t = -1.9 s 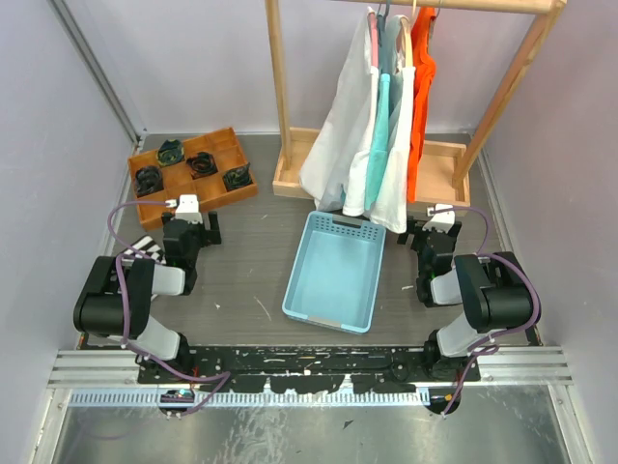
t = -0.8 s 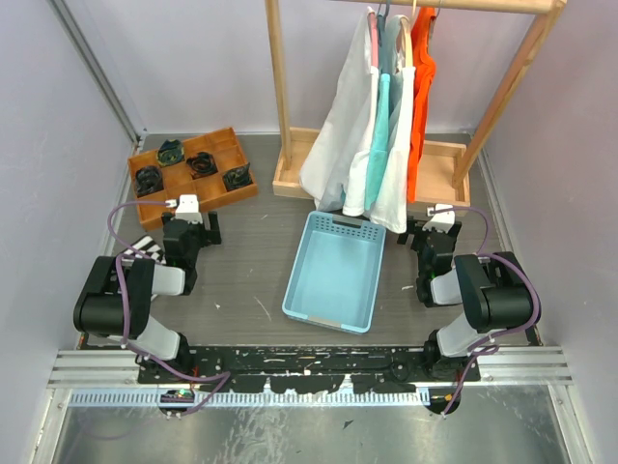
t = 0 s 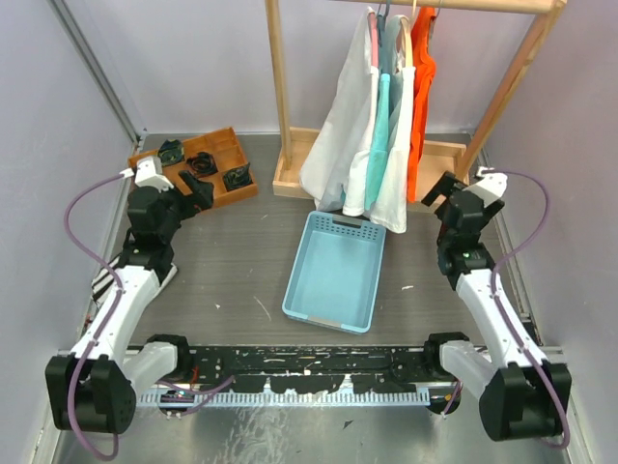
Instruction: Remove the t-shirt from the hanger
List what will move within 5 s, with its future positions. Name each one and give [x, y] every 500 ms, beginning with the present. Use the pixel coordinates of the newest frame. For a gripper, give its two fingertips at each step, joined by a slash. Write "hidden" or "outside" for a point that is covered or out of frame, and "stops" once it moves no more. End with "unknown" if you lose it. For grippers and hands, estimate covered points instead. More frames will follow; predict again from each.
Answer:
orange t-shirt: [419, 97] [419, 97] [419, 97] [419, 97] [419, 97] [421, 97] [423, 98] [425, 101] [429, 103] [433, 104] [439, 108]
grey-green hanger: [428, 41] [428, 41] [428, 41] [428, 41] [428, 41] [428, 41] [428, 43] [428, 45] [427, 45] [433, 47] [447, 48]
robot's left gripper: [183, 194]/[210, 183] [179, 188]/[207, 177] [196, 189]/[225, 182] [227, 196]/[258, 198] [235, 200]/[267, 203] [236, 197]/[268, 201] [237, 194]/[270, 198] stops
robot's right gripper: [440, 188]/[472, 206] [452, 152]/[489, 167] [454, 103]/[493, 112] [425, 90]/[458, 101] [424, 80]/[455, 91] [424, 84]/[452, 94] [426, 84]/[451, 92] [430, 82]/[444, 86] [437, 81]/[440, 82] [443, 80]/[446, 81] [458, 76]/[462, 77]

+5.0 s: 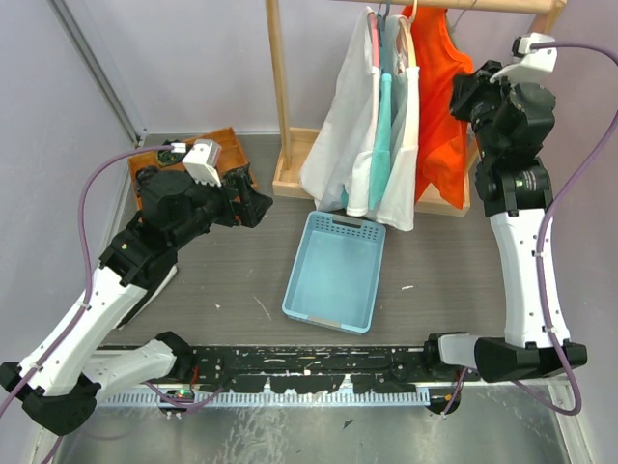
orange t-shirt: [439, 108] [450, 127] [477, 156] [476, 179] [460, 187] [450, 190] [463, 169] [446, 166] [400, 186] [377, 205] [356, 210]
grey-green hanger: [448, 48] [470, 76] [517, 98] [507, 109] [482, 119] [473, 126] [497, 118] [464, 120] [392, 135] [359, 155] [337, 162]
robot's left gripper: [239, 193]/[271, 199] [240, 194]/[272, 200] [242, 194]/[272, 203] [241, 197]/[270, 206] [253, 192]/[280, 202] [264, 187]/[291, 196] [262, 186]/[290, 196] [249, 189]/[277, 198] [243, 192]/[272, 202] stops
robot's right gripper: [459, 77]/[462, 78] [477, 115]/[481, 116] [519, 151]/[523, 153] [525, 163]/[529, 163] [492, 170]/[496, 170] [487, 172]/[490, 173] [509, 184]/[513, 184] [506, 195]/[511, 193] [455, 188]/[458, 185] [411, 181]/[414, 179] [392, 190]/[394, 188]

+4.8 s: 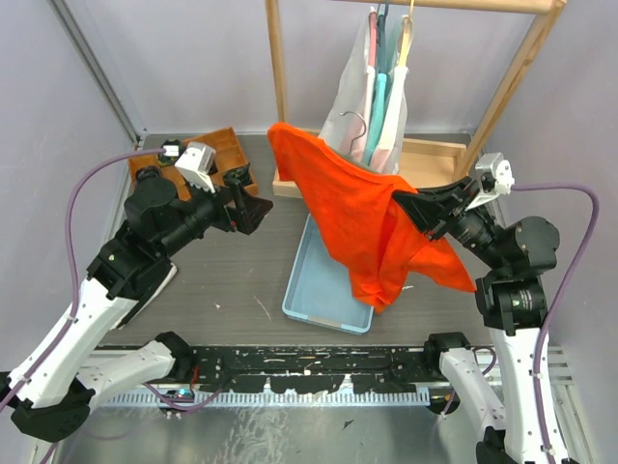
orange t-shirt: [363, 215] [341, 201] [335, 197] [318, 216] [309, 228] [308, 230] [308, 231] [307, 231] [307, 231] [306, 227] [302, 221]
grey-green hanger: [340, 167] [330, 150] [322, 142] [290, 163] [272, 175] [270, 176] [267, 178] [267, 180] [267, 180] [264, 174] [253, 162]
robot's left gripper: [240, 192]/[271, 201] [235, 190]/[267, 200] [236, 175]/[268, 184] [239, 169]/[272, 179] [239, 174]/[274, 184] [253, 163]/[286, 175] [262, 159]/[288, 169] [270, 159]/[284, 164] [278, 161]/[278, 161] [277, 158]/[277, 158] [265, 136]/[265, 136]
robot's right gripper: [396, 190]/[398, 188] [392, 179]/[393, 177] [387, 166]/[388, 164] [319, 196]/[321, 194] [319, 194]/[322, 192] [316, 197]/[319, 195] [316, 200]/[318, 198] [315, 202]/[317, 200] [314, 203]/[316, 201] [310, 211]/[331, 192] [345, 214]/[369, 194]

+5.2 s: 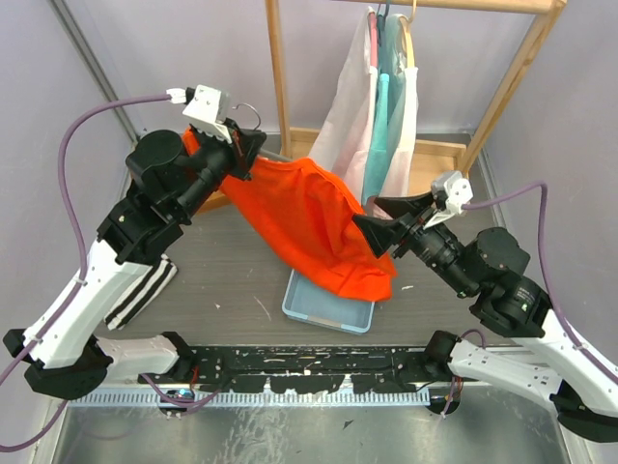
orange t-shirt: [299, 218] [301, 217] [307, 212] [297, 222] [263, 231] [256, 240] [257, 248] [258, 253] [263, 255] [271, 255] [275, 254]
grey-green hanger: [246, 156] [243, 153] [245, 147] [239, 145] [242, 150] [251, 167] [259, 187] [264, 202] [270, 207] [277, 206] [281, 206]
robot's left gripper: [263, 133]/[263, 133] [256, 129]/[256, 129] [249, 118]/[249, 118] [250, 118]/[250, 118] [250, 119]/[250, 119] [271, 141]/[271, 141] [274, 165]/[274, 165] [282, 183]/[282, 183] [287, 190]/[287, 190] [298, 189]/[298, 189] [298, 189]/[298, 189]
robot's right gripper: [351, 214]/[371, 198] [369, 208]/[369, 208] [399, 218]/[399, 218] [424, 222]/[424, 222] [388, 226]/[404, 222] [368, 220]/[392, 206] [368, 210]/[398, 190] [349, 214]/[377, 187] [345, 216]/[367, 192] [343, 220]/[354, 206] [341, 222]/[346, 216]

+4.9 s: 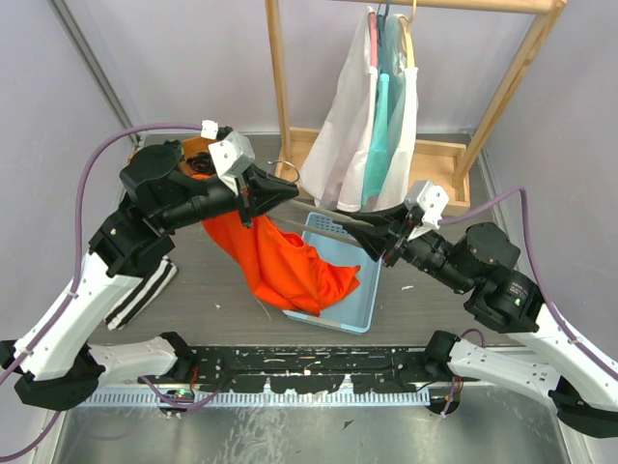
orange t-shirt: [275, 254] [277, 251] [290, 262] [292, 260] [290, 251] [292, 244] [293, 240] [295, 231] [299, 216] [313, 214] [337, 241]
grey-green hanger: [281, 206] [283, 205] [293, 206] [301, 207] [308, 196] [311, 190] [315, 188] [330, 186] [373, 177] [422, 163] [454, 154]
robot's left gripper: [298, 189]/[298, 189] [299, 187]/[299, 187] [284, 161]/[303, 188] [245, 161]/[272, 183] [254, 168]/[276, 180] [264, 176]/[284, 185] [270, 180]/[273, 180] [255, 160]/[255, 160] [258, 137]/[258, 137] [300, 144]/[300, 144] [369, 189]/[369, 189]
robot's right gripper: [341, 222]/[347, 214] [338, 227]/[340, 224] [341, 222]/[343, 220] [345, 217]/[347, 215] [350, 209]/[352, 208] [353, 203]/[355, 201] [356, 202]/[358, 200] [373, 207]/[375, 205] [432, 215]/[434, 213] [470, 205]/[472, 204] [498, 198]/[500, 197]

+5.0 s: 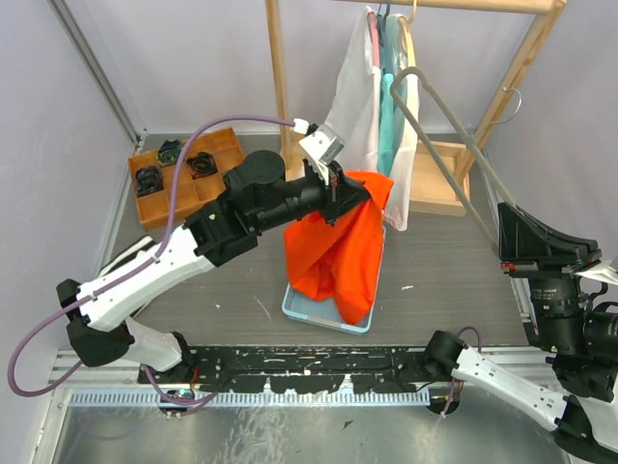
orange t-shirt: [339, 244] [335, 264] [332, 270] [333, 276] stops
grey-green hanger: [457, 153] [455, 153] [457, 148] [454, 138] [463, 122] [467, 106] [461, 83] [430, 77] [399, 81] [379, 82] [379, 73]
robot's left gripper: [370, 190]/[370, 190] [361, 223]/[361, 223] [342, 242]/[342, 242] [329, 272]/[329, 272] [309, 255]/[329, 265] [290, 232]/[318, 246] [268, 224]/[300, 240] stops
robot's right gripper: [498, 198]/[501, 197] [495, 197]/[497, 196] [493, 192]/[495, 192] [487, 183]/[489, 183] [501, 175]/[503, 175] [498, 152]/[500, 152] [466, 118]/[469, 119] [433, 109]/[437, 110] [401, 114]/[404, 114] [378, 118]/[381, 118] [396, 113]/[399, 113]

